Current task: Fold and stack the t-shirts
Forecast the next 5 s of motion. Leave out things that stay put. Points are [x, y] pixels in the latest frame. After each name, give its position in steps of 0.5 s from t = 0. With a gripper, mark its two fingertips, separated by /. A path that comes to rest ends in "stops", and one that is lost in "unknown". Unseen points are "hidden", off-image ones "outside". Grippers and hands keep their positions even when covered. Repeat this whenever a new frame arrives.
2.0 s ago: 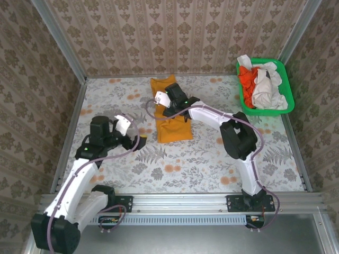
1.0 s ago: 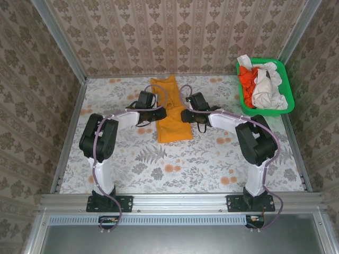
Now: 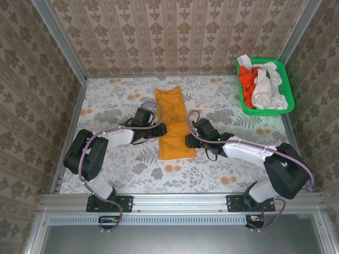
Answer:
mustard yellow t-shirt: [174, 125] [174, 125] [174, 125] [174, 125] [179, 133] [179, 135] [179, 129] [178, 125] [177, 122] stops
robot's left gripper: [157, 132]/[165, 130] [117, 117]/[132, 110] [114, 126]/[129, 120] [130, 129]/[145, 124] [157, 124]/[163, 121] [162, 123]/[164, 122] [164, 123]/[164, 123] [164, 123]/[164, 123] [164, 124]/[164, 123] [164, 124]/[164, 124] [156, 125]/[159, 123]
robot's right gripper: [188, 140]/[198, 138] [181, 154]/[184, 139] [179, 159]/[178, 149] [179, 154]/[179, 153] [185, 162]/[185, 162] [188, 164]/[188, 163] [183, 146]/[183, 145] [179, 120]/[178, 120] [175, 111]/[175, 110] [173, 110]/[174, 103] [178, 103]/[189, 88]

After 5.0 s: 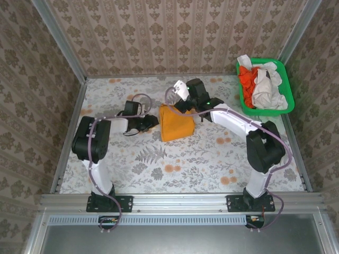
mustard yellow t-shirt: [177, 122] [177, 122] [176, 122] [175, 122] [172, 123] [166, 124] [161, 125] [159, 125] [155, 124] [148, 123] [119, 120]
robot's left gripper: [155, 125]/[159, 123] [163, 113]/[169, 112] [169, 118]/[171, 118] [169, 117]/[171, 117] [168, 117]/[172, 117] [168, 117]/[172, 116] [153, 108]/[159, 107] [158, 116]/[174, 116] [171, 129]/[178, 131] [165, 127]/[168, 128] [130, 120]/[135, 121]
robot's right gripper: [178, 102]/[189, 88] [198, 117]/[209, 118] [198, 121]/[202, 123] [189, 132]/[191, 133] [187, 127]/[200, 130] [186, 127]/[188, 128] [170, 130]/[173, 131] [184, 130]/[199, 130] [194, 138]/[210, 134] [191, 139]/[206, 134] [169, 142]/[182, 131]

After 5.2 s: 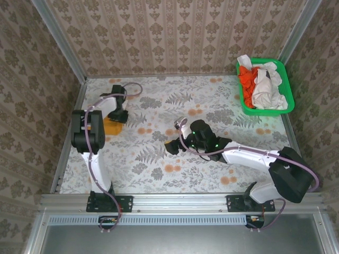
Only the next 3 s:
mustard yellow t-shirt: [104, 119] [92, 122] [81, 124] stops
robot's left gripper: [117, 121]/[122, 122] [91, 127]/[97, 128] [97, 114]/[115, 117] [105, 121]/[124, 123] [99, 127]/[117, 126] [103, 122]/[121, 122] [103, 122]/[121, 121]
robot's right gripper: [166, 143]/[178, 131] [163, 143]/[176, 131] [164, 140]/[177, 129] [206, 119]/[225, 116] [229, 118]/[248, 119] stops

